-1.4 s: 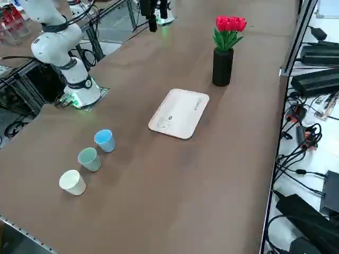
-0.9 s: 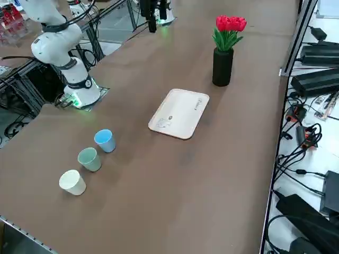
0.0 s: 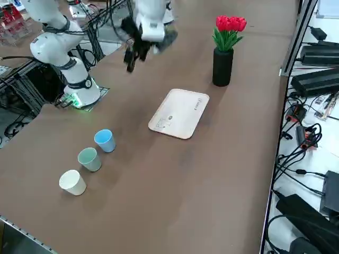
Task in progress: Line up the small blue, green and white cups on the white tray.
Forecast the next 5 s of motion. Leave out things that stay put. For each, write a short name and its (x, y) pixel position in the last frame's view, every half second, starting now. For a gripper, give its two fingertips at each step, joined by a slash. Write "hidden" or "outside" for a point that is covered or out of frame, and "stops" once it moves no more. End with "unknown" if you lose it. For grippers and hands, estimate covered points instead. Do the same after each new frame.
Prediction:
small blue cup: (105, 141) (105, 141) (105, 141) (105, 141) (105, 141) (107, 138) (116, 128) (125, 117) (152, 100) (185, 80) (188, 88)
gripper: (129, 71)/(142, 59) (116, 106)/(130, 93) (101, 126)/(115, 112) (101, 132)/(114, 118) (103, 139)/(115, 126) (108, 137)/(111, 133) (110, 134)/(110, 134) (124, 117)/(125, 116) (165, 81)/(166, 81) (189, 75)/(189, 75) (191, 84)/(192, 83)

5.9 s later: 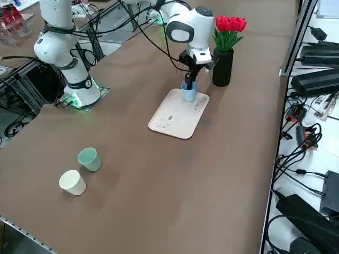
gripper: (190, 88)/(193, 84) (189, 82)/(196, 72) (172, 66)/(183, 57) (139, 89)/(158, 80) (95, 127)/(113, 112) (84, 148)/(101, 133) (86, 150)/(102, 136) (86, 155)/(102, 141) (92, 152)/(99, 146) (94, 153)/(98, 149) (95, 152)/(96, 152)

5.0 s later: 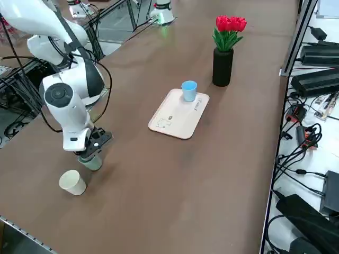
small green cup: (90, 159) (116, 132) (142, 105) (164, 95) (184, 91) (183, 94) (183, 97) (183, 100) (184, 103) stops
gripper: (95, 152)/(96, 152) (106, 135)/(106, 134) (149, 96)/(149, 96) (174, 84)/(175, 84) (192, 88)/(192, 88) (191, 93)/(191, 93) (192, 98)/(192, 98) (192, 101)/(193, 101) (188, 102)/(193, 103) (184, 96)/(202, 97) (156, 98)/(177, 103)

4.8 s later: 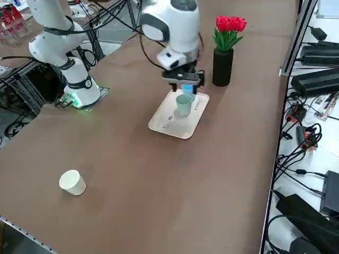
small white cup: (73, 183) (73, 183) (73, 183) (73, 183) (73, 183) (72, 182) (89, 156) (107, 130) (136, 113) (177, 106) (175, 112)
gripper: (175, 91)/(196, 93) (128, 120)/(151, 126) (69, 157)/(90, 165) (64, 170)/(84, 178) (69, 177)/(87, 184) (80, 180)/(83, 182) (84, 178)/(85, 178) (104, 140)/(104, 140) (149, 106)/(150, 106) (182, 103)/(182, 103) (181, 113)/(182, 113)

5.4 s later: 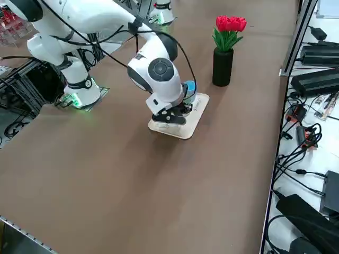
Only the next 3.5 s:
gripper: (179, 115)/(180, 115) (179, 116)/(179, 116) (180, 118)/(181, 118) (175, 111)/(190, 114) (168, 80)/(191, 81) (161, 63)/(182, 56) (158, 52)/(171, 38) (172, 36)/(180, 25)

